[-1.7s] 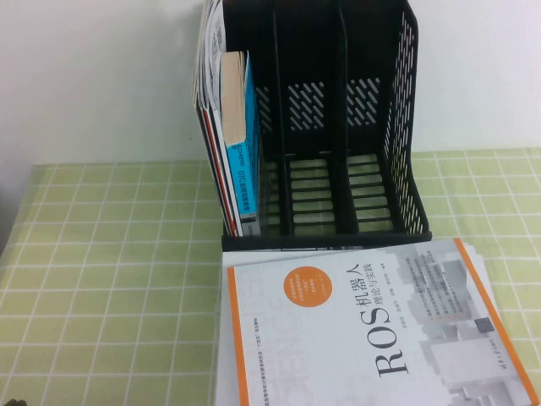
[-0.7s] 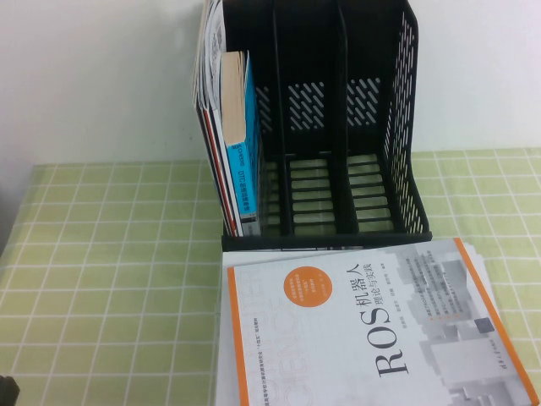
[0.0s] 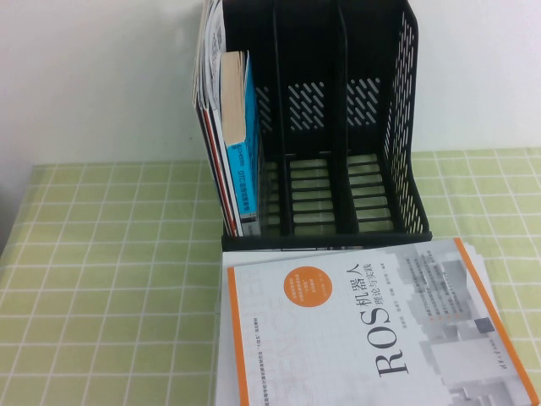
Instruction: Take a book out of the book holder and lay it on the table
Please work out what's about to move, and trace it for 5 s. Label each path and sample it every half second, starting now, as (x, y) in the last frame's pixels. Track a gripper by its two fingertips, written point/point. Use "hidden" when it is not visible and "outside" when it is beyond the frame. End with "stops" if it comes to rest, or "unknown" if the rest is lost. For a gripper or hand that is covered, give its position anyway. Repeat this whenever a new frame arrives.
white magazine with portrait cover: (223, 114) (223, 114) (223, 114) (223, 114) (223, 114) (223, 114) (223, 114) (231, 116) (250, 122) (253, 120) (252, 117)
thick blue book: (242, 142) (242, 142) (242, 142) (242, 142) (242, 142) (242, 142) (242, 142) (251, 143) (274, 144) (274, 143) (268, 142)
robot's left gripper: outside outside outside (129, 142)/(129, 142) (228, 78)/(228, 78) (223, 63)/(223, 63) (220, 57)/(220, 57) (219, 46)/(219, 46) (221, 44)/(221, 44) (225, 54)/(225, 54) (226, 56)/(226, 56)
robot's right gripper: outside outside outside outside (476, 210)/(476, 210) (347, 186)/(365, 168) (241, 135)/(263, 116) (225, 150)/(248, 132) (256, 130)/(281, 112) (233, 119)/(258, 100) (250, 124)/(269, 110)

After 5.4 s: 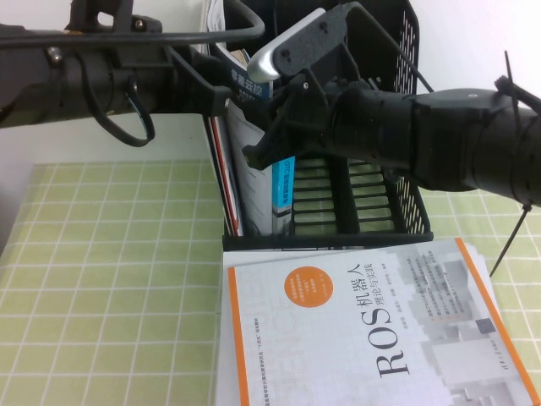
white magazine with portrait cover: (252, 118) (260, 64) (304, 27) (461, 72) (433, 150) (402, 210) (432, 214) (413, 256) (372, 309) stops
thick blue book: (272, 142) (276, 141) (276, 140) (254, 141) stops
robot's left gripper: (226, 56)/(226, 56) (230, 63)/(230, 63) (221, 45)/(221, 45) outside outside outside (179, 37)/(179, 37) (141, 63)/(141, 63) (122, 69)/(122, 69) (122, 74)/(122, 74) outside
robot's right gripper: (250, 109)/(253, 107) outside outside outside outside (466, 154)/(467, 149) (427, 165)/(427, 160) (295, 246)/(295, 243) (286, 383)/(286, 379) outside/(266, 363) (397, 301)/(397, 292)

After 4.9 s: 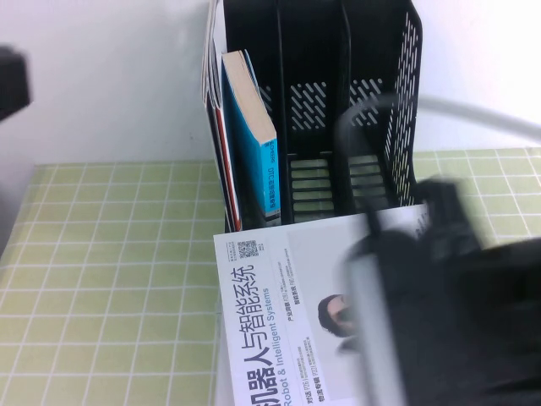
robot's left gripper: outside (52, 337)/(52, 337) (99, 370)/(99, 370) (100, 372)/(100, 372) (24, 385)/(24, 385) outside stops
robot's right gripper: (342, 354)/(339, 325) outside outside outside outside outside outside outside outside outside outside

